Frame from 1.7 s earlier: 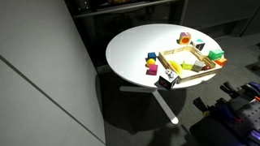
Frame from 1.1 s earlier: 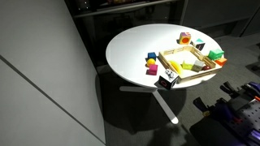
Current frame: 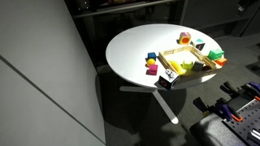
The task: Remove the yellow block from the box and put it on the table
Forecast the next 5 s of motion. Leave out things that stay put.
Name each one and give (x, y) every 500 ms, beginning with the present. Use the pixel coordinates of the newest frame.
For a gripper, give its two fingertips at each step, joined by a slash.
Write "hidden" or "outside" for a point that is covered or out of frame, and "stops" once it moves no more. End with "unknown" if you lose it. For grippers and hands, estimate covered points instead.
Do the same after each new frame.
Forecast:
robot gripper: (238, 15)/(253, 11) (224, 20)/(239, 15) (216, 25)/(229, 20) (216, 27)/(225, 22) (215, 29)/(223, 24) (211, 35)/(217, 29) (203, 46)/(206, 39) (197, 54)/(199, 46) (195, 58)/(196, 50) (194, 59)/(195, 51) (193, 61)/(194, 53)

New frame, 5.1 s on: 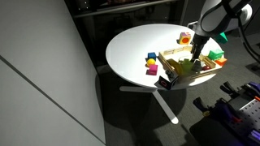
yellow block: (188, 64) (188, 64) (188, 64) (190, 61) (192, 57) (195, 52) (199, 48) (204, 46) (207, 46) (208, 50) (207, 51)
robot gripper: (192, 62)/(193, 54) (188, 64)/(189, 56) (186, 64)/(187, 59) (188, 60)/(190, 56) (190, 56)/(192, 53) (193, 51)/(195, 48) (196, 46)/(199, 43) (201, 44)/(206, 41) (204, 43)/(210, 41) (201, 45)/(212, 42) (196, 49)/(205, 46)

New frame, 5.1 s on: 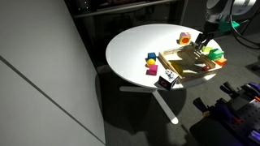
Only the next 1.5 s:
robot gripper: (196, 49)/(204, 47) (200, 52)/(207, 49) (203, 52)/(212, 50) (207, 48)/(217, 45)

